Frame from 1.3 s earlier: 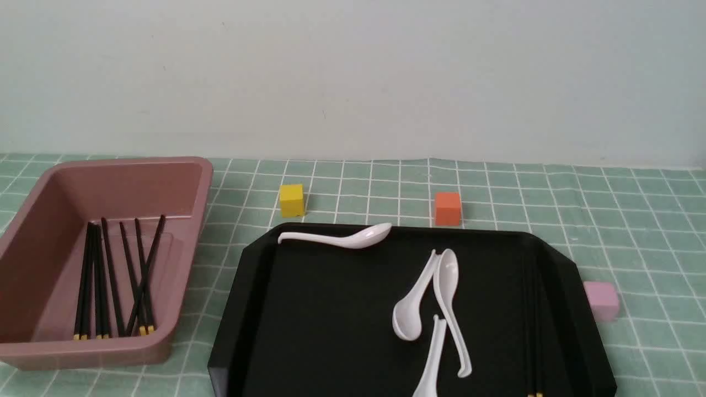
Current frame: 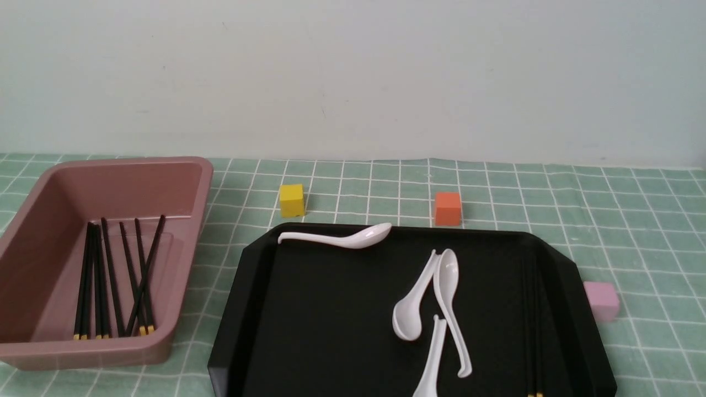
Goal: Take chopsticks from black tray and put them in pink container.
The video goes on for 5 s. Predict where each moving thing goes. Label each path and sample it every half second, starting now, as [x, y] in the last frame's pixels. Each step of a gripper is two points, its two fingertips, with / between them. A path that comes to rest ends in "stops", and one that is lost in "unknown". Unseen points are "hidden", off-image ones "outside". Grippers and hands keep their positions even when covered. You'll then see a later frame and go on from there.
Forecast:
black chopsticks with gold ends: [534, 320] [534, 320] [534, 320] [534, 320] [534, 320] [534, 320] [461, 229] [315, 217] [131, 274] [118, 278] [122, 279]
robot's right gripper: outside outside outside outside [522, 384]/[555, 387] [513, 391]/[537, 394] [518, 336]/[534, 338] [168, 189]/[183, 189] [96, 293]/[123, 286] [215, 191]/[216, 190] [642, 154]/[642, 154]

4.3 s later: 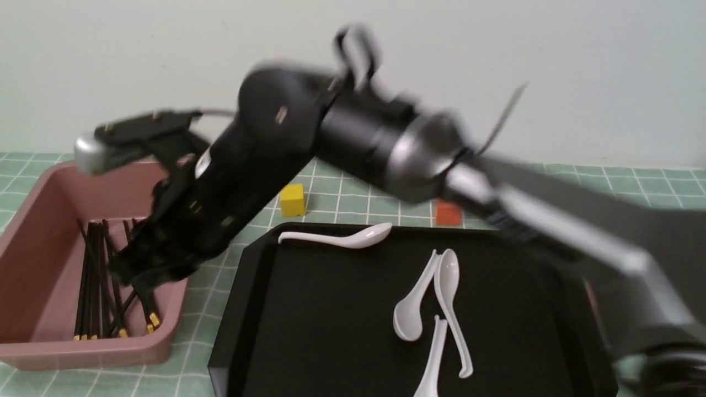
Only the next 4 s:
robot's right gripper: [133, 281]/[153, 269] [408, 33]/[408, 33] [638, 359]/[638, 359] outside outside outside outside stops

